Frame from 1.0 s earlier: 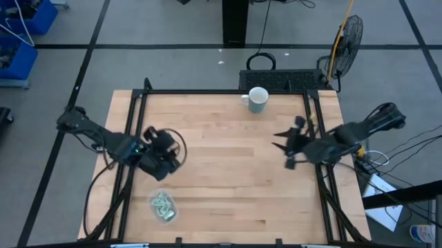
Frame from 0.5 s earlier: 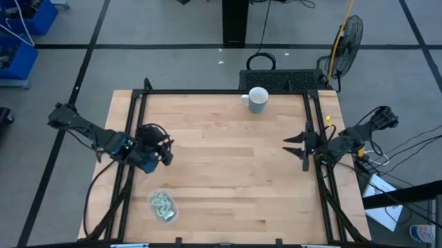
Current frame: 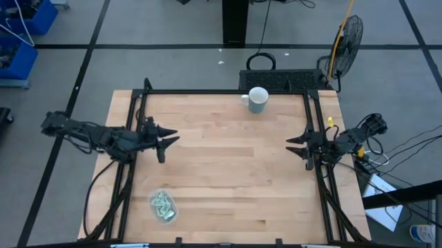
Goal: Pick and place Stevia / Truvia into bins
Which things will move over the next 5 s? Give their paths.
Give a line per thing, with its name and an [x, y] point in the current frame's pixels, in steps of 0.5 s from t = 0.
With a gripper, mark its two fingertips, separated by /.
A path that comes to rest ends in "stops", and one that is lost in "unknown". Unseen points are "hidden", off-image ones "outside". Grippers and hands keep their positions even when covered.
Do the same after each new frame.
robot's left gripper: [178, 132]/[180, 138] [179, 133]/[179, 139] [178, 132]/[179, 137] [176, 136]/[176, 141] [174, 143]/[174, 148] [174, 137]/[174, 142] stops
robot's right gripper: [287, 147]/[287, 141] [285, 159]/[284, 152] [285, 159]/[284, 152] [286, 158]/[285, 151] [288, 161]/[286, 155] [286, 162]/[284, 155] [282, 165]/[280, 159] stops

